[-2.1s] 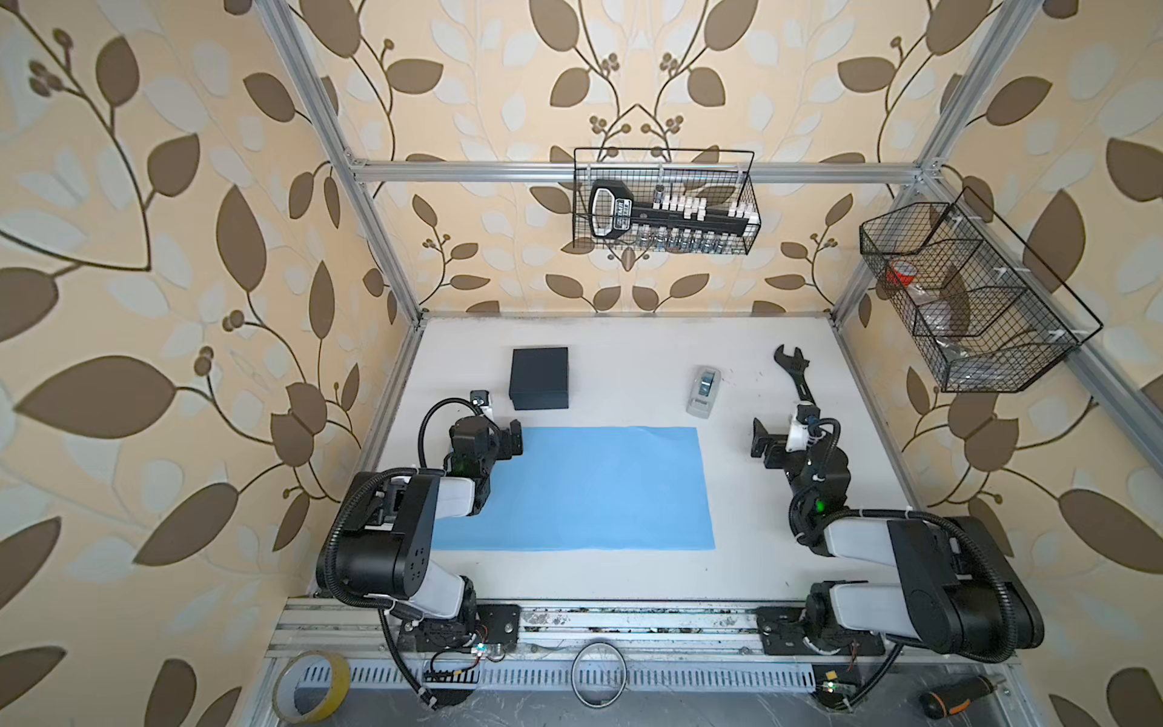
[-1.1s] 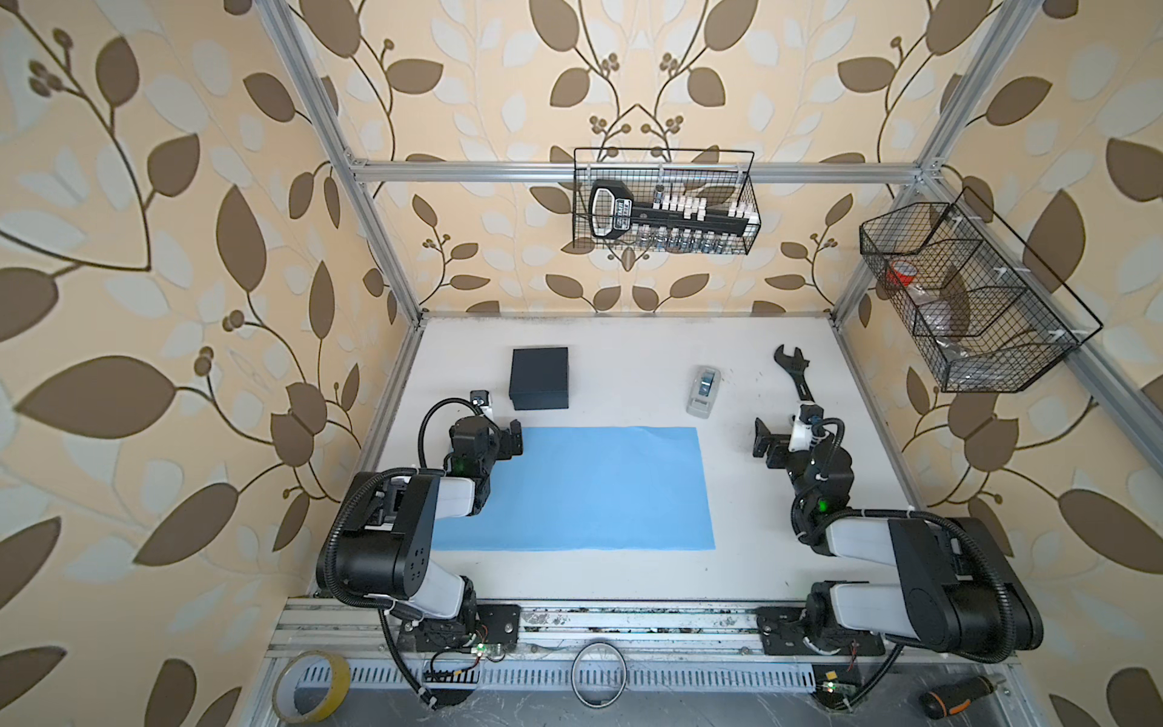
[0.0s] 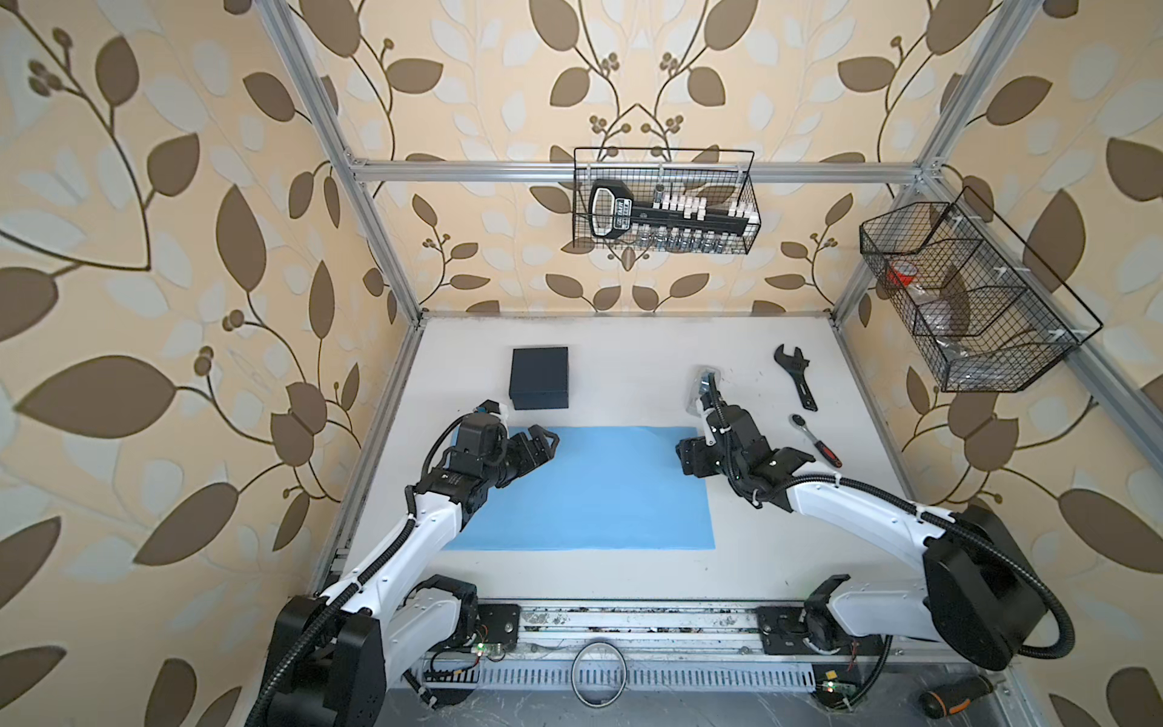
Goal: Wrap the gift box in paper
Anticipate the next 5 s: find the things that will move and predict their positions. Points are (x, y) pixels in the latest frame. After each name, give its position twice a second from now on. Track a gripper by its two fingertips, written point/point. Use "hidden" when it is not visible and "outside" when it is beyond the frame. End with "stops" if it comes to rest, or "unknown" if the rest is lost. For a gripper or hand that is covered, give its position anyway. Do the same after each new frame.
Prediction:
dark navy gift box: (540, 378) (540, 378) (540, 378) (540, 378) (540, 378) (540, 378) (540, 378) (540, 378) (540, 378) (540, 378) (563, 382)
blue wrapping paper: (574, 487) (575, 486) (576, 486) (579, 487) (602, 483) (616, 480) stops
left gripper: (554, 456)/(558, 438) (555, 464)/(561, 446) (556, 472)/(565, 455) (559, 478)/(571, 463) (593, 494)/(609, 479) (623, 501)/(640, 486) (620, 494)/(633, 476) (605, 483)/(614, 464) (590, 473)/(594, 451) (534, 376)/(521, 354) (549, 382)/(556, 367)
right gripper: (685, 473)/(678, 445) (683, 465)/(677, 440) (681, 457)/(676, 434) (685, 455)/(681, 433) (709, 455)/(707, 433) (718, 448)/(717, 425) (714, 449)/(710, 426) (710, 455)/(704, 432) (706, 460)/(697, 439) (649, 447)/(632, 420) (654, 434)/(640, 409)

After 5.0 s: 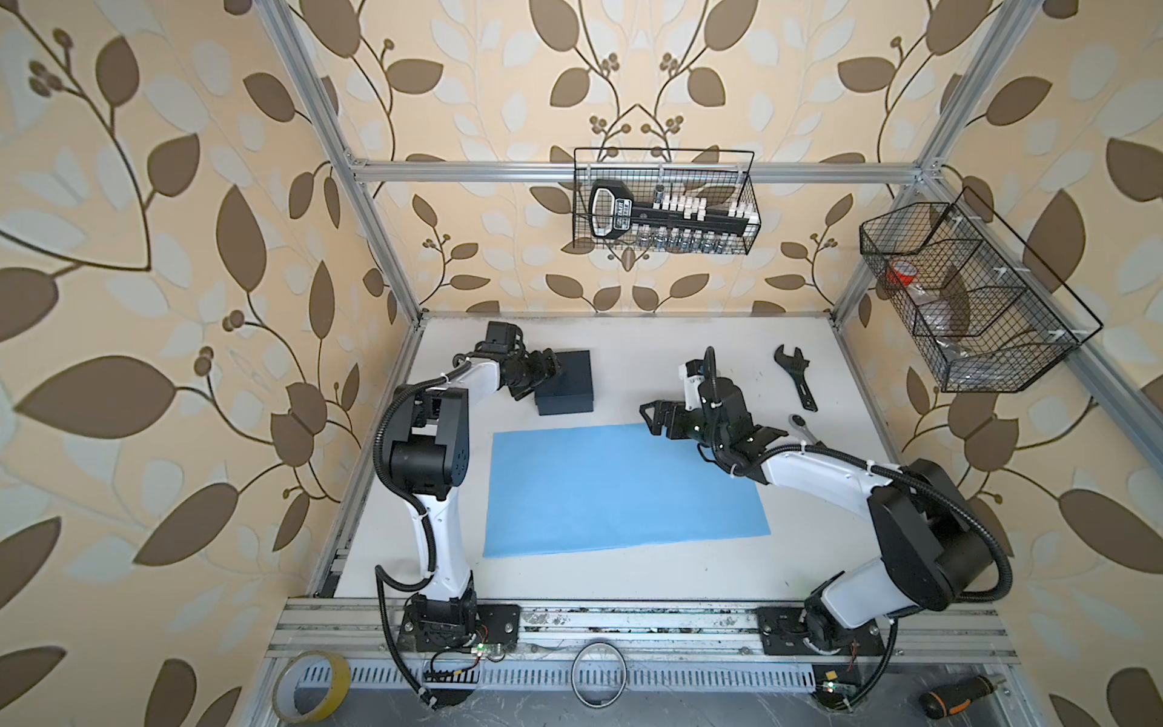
dark navy gift box: (563, 382) (591, 389) (606, 415) (622, 441) (632, 464) stops
left gripper: (549, 382)/(556, 367) (571, 389)/(580, 376) (584, 419)/(595, 406) (598, 450)/(610, 436) (608, 474)/(620, 460) (607, 474)/(618, 460) (607, 474)/(618, 460) (611, 467)/(622, 452) (610, 458)/(620, 442) (587, 438)/(596, 425) (577, 447)/(587, 436)
right gripper: (654, 434)/(640, 409) (625, 400)/(614, 382) (638, 424)/(626, 405) (651, 448)/(638, 428) (660, 472)/(645, 452) (655, 483)/(640, 466) (652, 483)/(638, 467) (653, 483)/(639, 467) (659, 480)/(644, 464) (683, 465)/(667, 447) (680, 456)/(667, 441)

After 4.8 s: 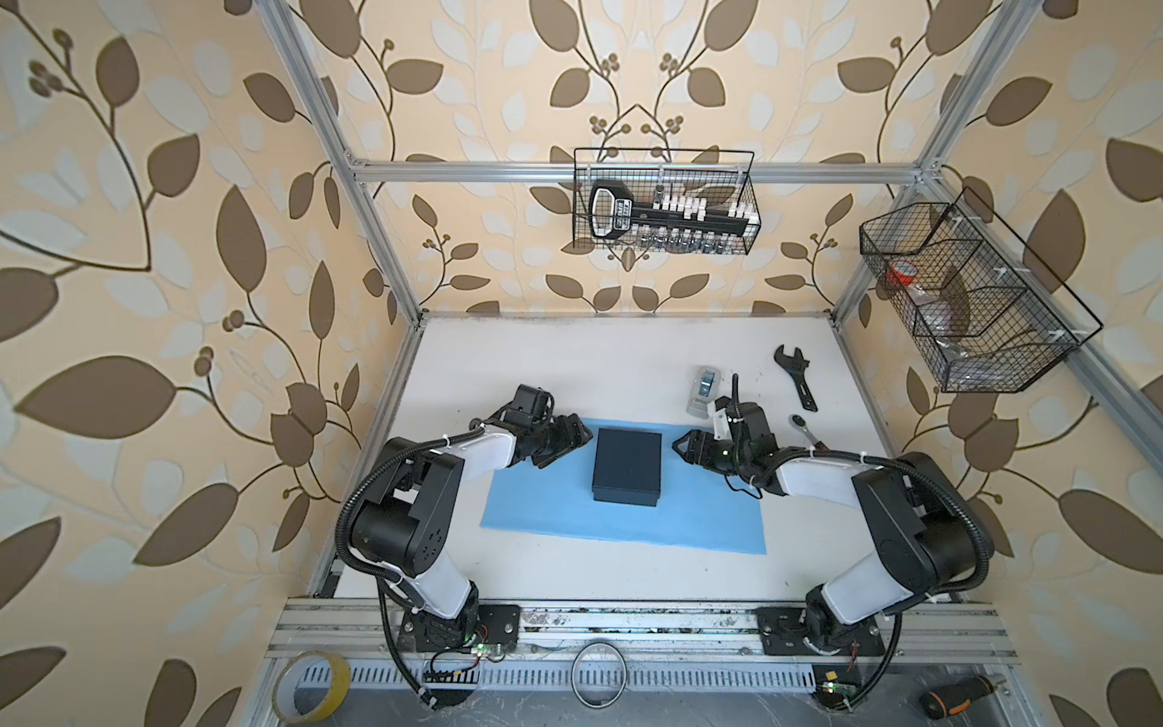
blue wrapping paper: (625, 482) (620, 478) (620, 478) (620, 478) (620, 478) (618, 477) (619, 476) (618, 476) (616, 476) (608, 474) (599, 474)
left gripper: (581, 445)/(592, 434) (575, 446)/(584, 435) (582, 436)/(593, 422) (588, 439)/(599, 423) (589, 440)/(600, 423) (591, 444)/(604, 429) (594, 448)/(606, 433) (595, 450)/(608, 436) (605, 454)/(618, 439) (629, 456)/(643, 440) (647, 444)/(659, 430)
right gripper: (685, 460)/(672, 445) (684, 450)/(670, 436) (719, 449)/(711, 435) (720, 455)/(711, 442) (732, 467)/(718, 453) (738, 477)/(725, 461) (740, 480)/(728, 466) (738, 476)/(731, 467) (732, 468)/(728, 464) (705, 461)/(701, 456) (674, 460)/(670, 454)

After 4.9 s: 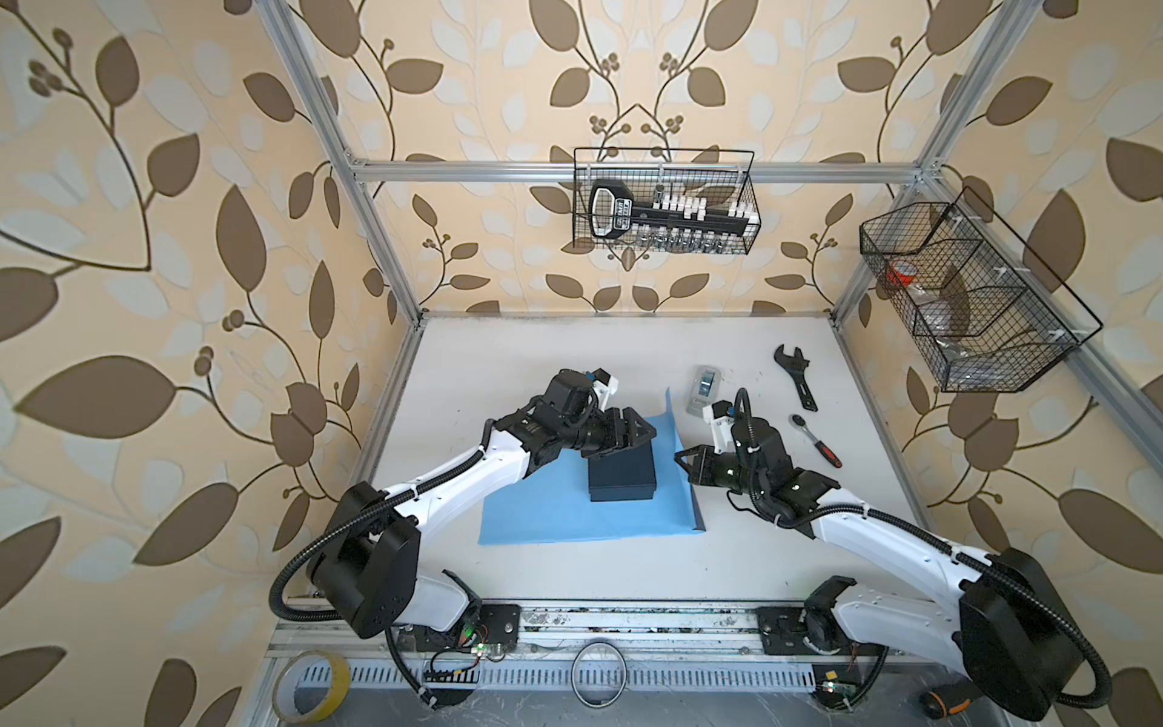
left gripper: (643, 445)/(656, 431) (658, 440)/(669, 429) (657, 437)/(665, 429) (654, 436)/(659, 430) (649, 442)/(653, 437) (642, 443)/(646, 440) (633, 441)/(637, 437) (622, 439)/(626, 435) (611, 437)/(615, 433) (603, 438)/(607, 434) (602, 434)/(607, 427)
right gripper: (678, 460)/(674, 454) (663, 460)/(660, 454) (659, 459)/(656, 453) (658, 459)/(653, 453) (671, 460)/(661, 447) (673, 467)/(660, 451) (663, 473)/(649, 457) (654, 469)/(640, 453) (645, 466)/(631, 450) (640, 469)/(625, 453) (636, 471)/(622, 456)

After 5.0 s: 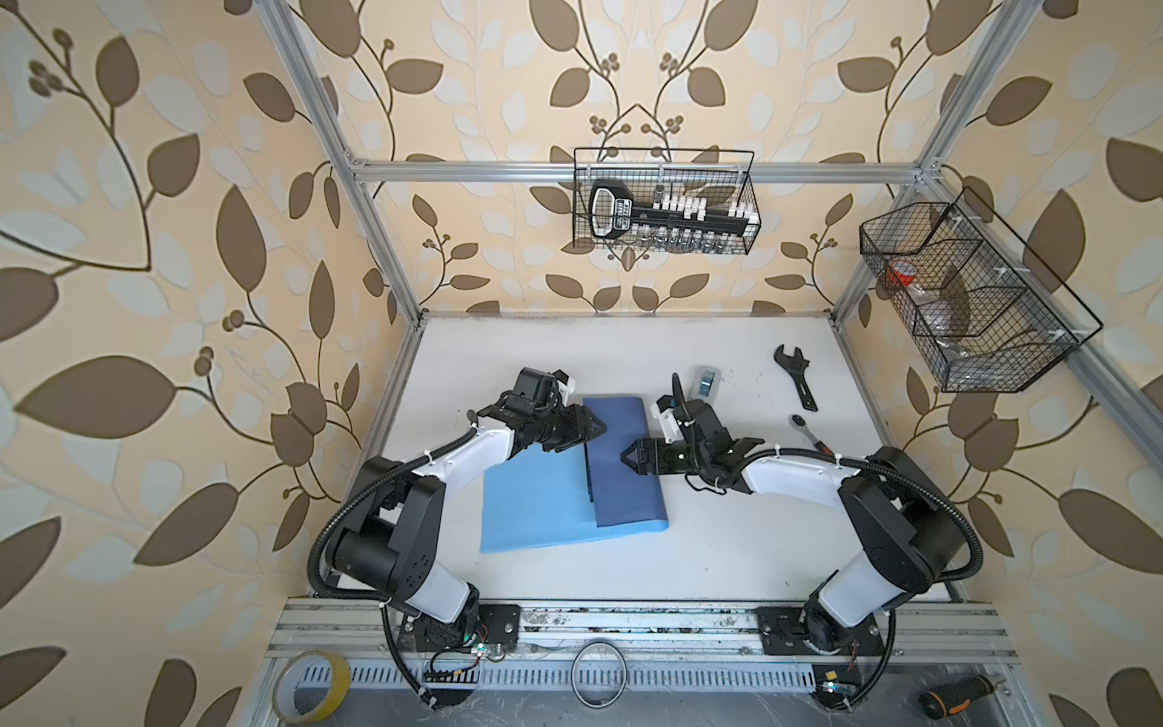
left gripper: (602, 434)/(607, 427) (600, 449)/(605, 443) (602, 454)/(605, 449) (605, 453)/(609, 449) (609, 455)/(613, 450) (613, 459)/(616, 454) stops
right gripper: (636, 471)/(622, 456) (631, 471)/(616, 456) (632, 473)/(618, 458) (647, 458)/(632, 442) (644, 463)/(630, 448) (643, 466)/(629, 451) (653, 462)/(639, 445) stops

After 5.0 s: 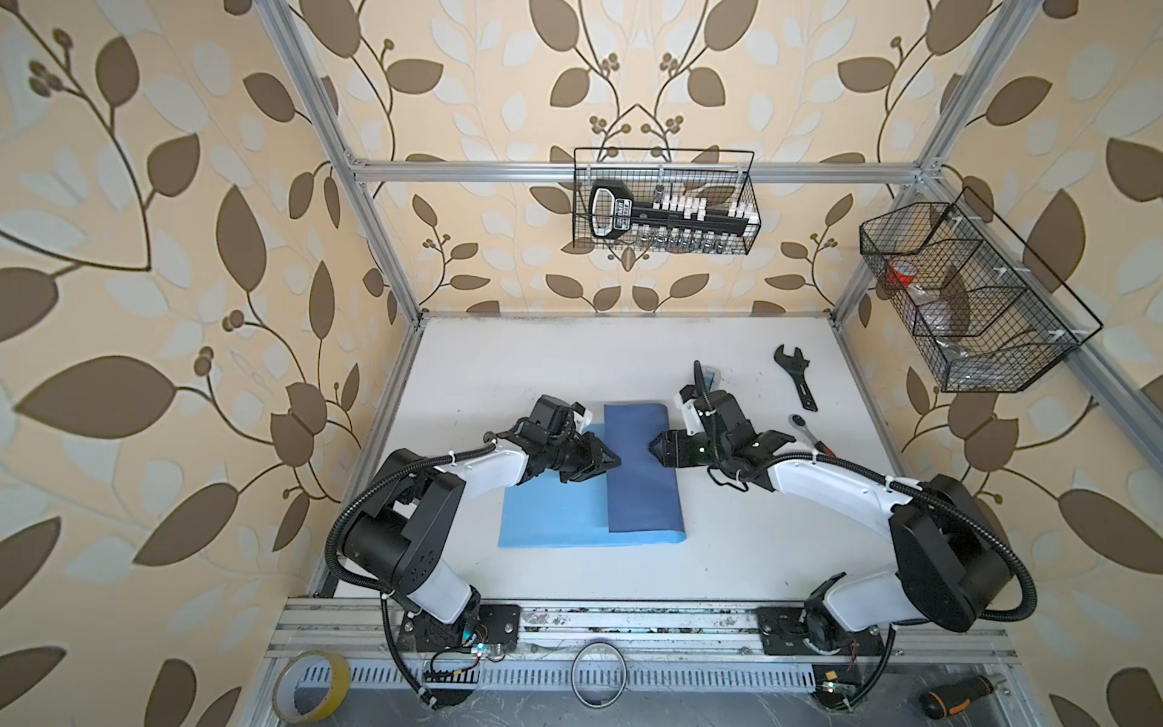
left gripper: (618, 465)/(622, 462) (624, 467)/(628, 463) (627, 467)/(631, 463) (627, 467)/(631, 463) (628, 466)/(632, 462) (629, 464)/(633, 460) (630, 462)/(633, 457) (630, 460)/(634, 455) (613, 456)/(620, 447) (577, 459)/(578, 442) (545, 471)/(542, 451)

